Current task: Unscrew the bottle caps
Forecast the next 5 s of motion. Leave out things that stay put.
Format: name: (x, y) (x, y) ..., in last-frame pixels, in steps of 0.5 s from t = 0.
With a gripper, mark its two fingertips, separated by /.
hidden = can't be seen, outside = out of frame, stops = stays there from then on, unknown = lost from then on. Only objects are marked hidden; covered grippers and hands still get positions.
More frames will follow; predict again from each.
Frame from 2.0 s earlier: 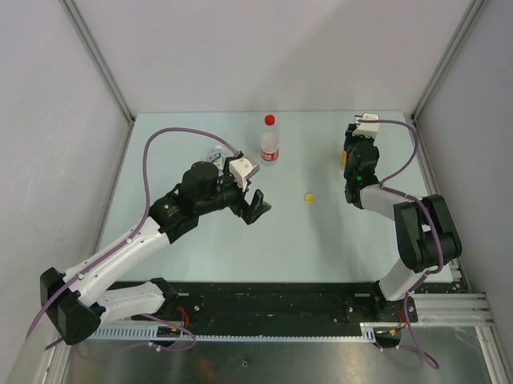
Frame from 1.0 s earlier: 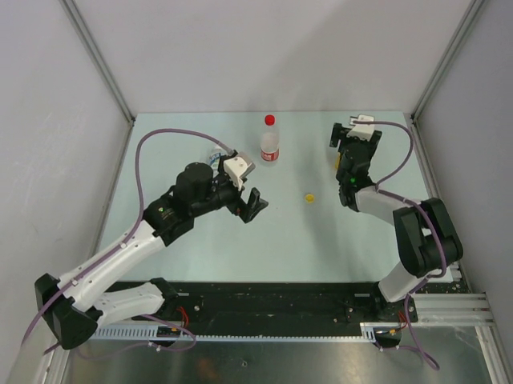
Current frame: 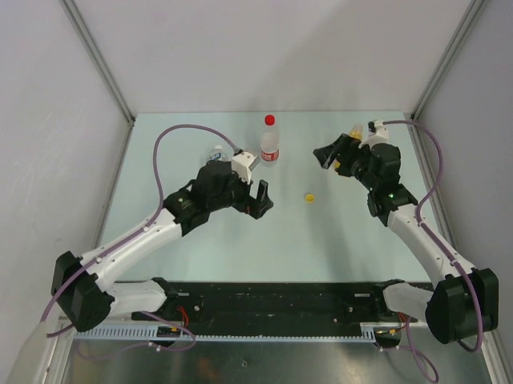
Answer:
clear water bottle with blue label: (217, 172) (217, 172) (217, 172) (217, 172) (217, 172) (232, 167) (253, 180) (265, 193) (269, 195) (276, 186) (279, 185)
robot's left gripper: (249, 189)/(272, 203) (227, 188)/(251, 191) (210, 176)/(236, 177) (206, 182)/(230, 182) (212, 187)/(229, 188) (219, 186)/(236, 190) (243, 196)/(256, 209) (256, 210)/(267, 225) (251, 203)/(268, 224) (252, 181)/(271, 206) (262, 185)/(281, 208)
robot's right gripper: (315, 151)/(336, 156) (302, 182)/(324, 187) (295, 196)/(318, 197) (296, 199)/(318, 197) (295, 200)/(317, 197) (289, 190)/(308, 187) (282, 168)/(291, 166) (274, 169)/(278, 167) (274, 166)/(276, 165) (285, 158)/(288, 156) (290, 157)/(293, 155)

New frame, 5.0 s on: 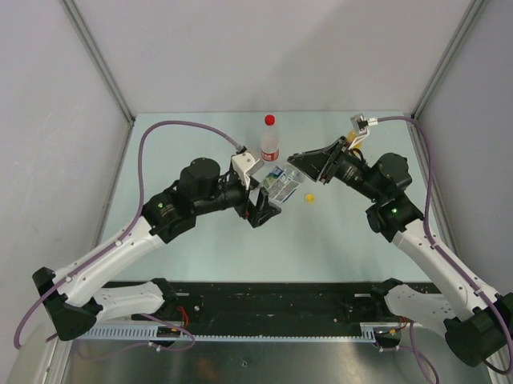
clear water bottle with blue label: (280, 185) (281, 186) (281, 188) (270, 179) (260, 179) (253, 175) (254, 174) (255, 174) (257, 174) (260, 176) (264, 188)
robot's left gripper: (262, 186)/(281, 209) (268, 196)/(279, 211) (264, 201)/(275, 215) (251, 194)/(265, 207) (236, 193)/(252, 204) (230, 191)/(247, 201) (232, 191)/(249, 201) (232, 190)/(249, 200) (234, 190)/(251, 200) (242, 191)/(257, 203) (259, 200)/(269, 215)
robot's right gripper: (290, 156)/(293, 154) (290, 156)/(294, 154) (294, 148)/(305, 146) (301, 138)/(314, 141) (286, 141)/(300, 148) (274, 152)/(285, 157) (270, 152)/(277, 156) (271, 151)/(274, 153) (272, 151)/(276, 153) (270, 148)/(272, 147) (275, 156)/(276, 151)

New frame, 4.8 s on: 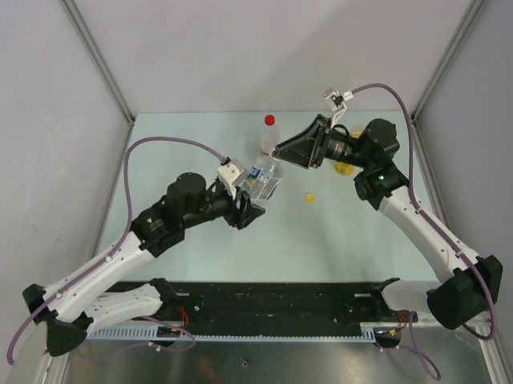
clear water bottle with blue label: (261, 182) (268, 201) (270, 199) (267, 188) (263, 177) (259, 176) (257, 175) (260, 176) stops
robot's left gripper: (253, 196)/(266, 210) (269, 214)/(272, 232) (272, 220)/(272, 239) (265, 198)/(273, 214) (243, 191)/(258, 205) (232, 187)/(248, 199) (232, 186)/(248, 197) (236, 188)/(251, 200) (239, 188)/(255, 200) stops
robot's right gripper: (273, 152)/(274, 149) (282, 172)/(280, 164) (286, 181)/(283, 172) (284, 171)/(285, 143) (283, 142)/(292, 133) (278, 145)/(290, 149) (272, 156)/(281, 160) (272, 156)/(279, 159) (273, 155)/(283, 160) (278, 154)/(287, 158) (286, 152)/(292, 155)

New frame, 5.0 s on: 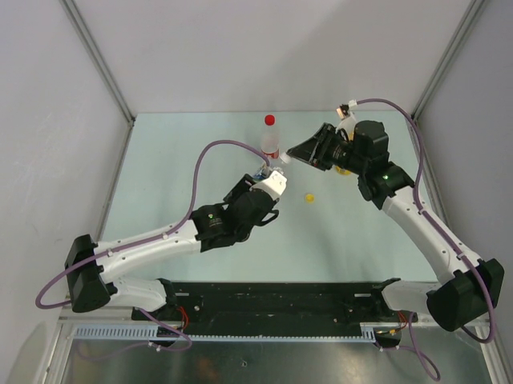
clear water bottle with blue label: (262, 177) (262, 178) (262, 178) (262, 178) (263, 178) (265, 180) (270, 188) (274, 202) (277, 209) (278, 201) (270, 182)
robot's left gripper: (241, 189)/(257, 201) (241, 191)/(257, 203) (241, 191)/(257, 203) (241, 191)/(256, 203) (241, 191)/(256, 203) (244, 191)/(260, 203) (257, 201)/(269, 216) (270, 217)/(274, 233) (275, 226)/(274, 243) (275, 215)/(277, 231) (256, 200)/(268, 213)
robot's right gripper: (288, 152)/(292, 154) (286, 150)/(291, 152) (285, 151)/(296, 156) (282, 156)/(290, 159) (282, 157)/(287, 159) (283, 154)/(287, 154) (284, 159)/(286, 156) (292, 171)/(292, 164) (296, 179)/(295, 170) (299, 167)/(302, 145) (298, 153)/(308, 140)

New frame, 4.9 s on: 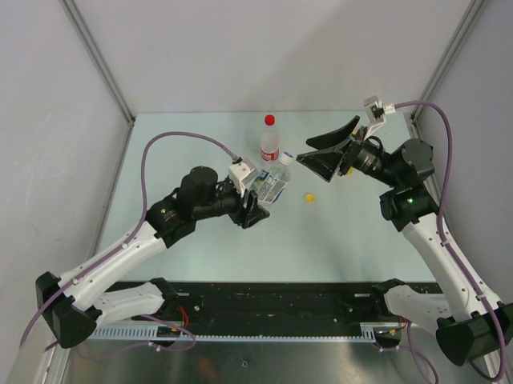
clear water bottle with blue label: (271, 183) (265, 171) (264, 172) (263, 173) (263, 172) (263, 174) (265, 182) (270, 200) (272, 200) (275, 199) (276, 196)
robot's left gripper: (258, 200)/(269, 213) (244, 189)/(260, 202) (241, 189)/(258, 201) (242, 188)/(259, 201) (240, 187)/(257, 199) (241, 187)/(258, 199) (251, 197)/(264, 212) (266, 213)/(271, 231) (271, 232)/(269, 251) (274, 222)/(274, 240) (270, 207)/(277, 224)
robot's right gripper: (298, 155)/(307, 140) (288, 151)/(302, 147) (284, 149)/(295, 149) (284, 150)/(291, 152) (283, 149)/(286, 150) (282, 149)/(286, 148) (278, 156)/(279, 152) (286, 172)/(285, 163) (291, 189)/(288, 178) (288, 192)/(283, 165) (291, 185)/(287, 156)

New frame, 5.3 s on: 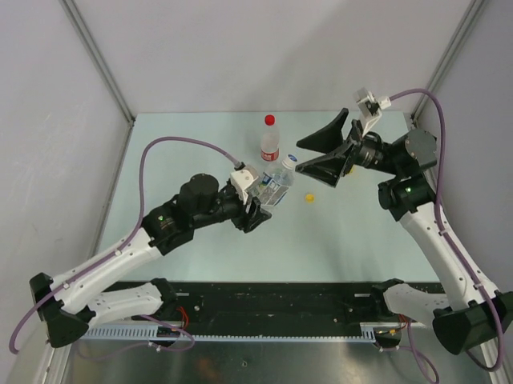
clear water bottle with blue label: (273, 186) (267, 180) (264, 182) (264, 182) (264, 182) (264, 182) (264, 182) (267, 191) (271, 206) (275, 218) (278, 214)
robot's left gripper: (259, 198)/(271, 214) (243, 194)/(258, 208) (238, 192)/(252, 205) (238, 192)/(252, 205) (238, 192)/(252, 205) (238, 192)/(253, 205) (239, 193)/(254, 205) (248, 194)/(262, 208) (268, 214)/(274, 229) (275, 236)/(272, 252) (277, 229)/(275, 247)
robot's right gripper: (297, 165)/(298, 142) (296, 145)/(303, 141) (289, 155)/(299, 161) (280, 166)/(284, 167) (284, 160)/(291, 164) (284, 162)/(289, 164) (285, 162)/(288, 163) (286, 157)/(288, 156) (291, 168)/(290, 163) (296, 190)/(293, 181) (297, 188)/(292, 161)

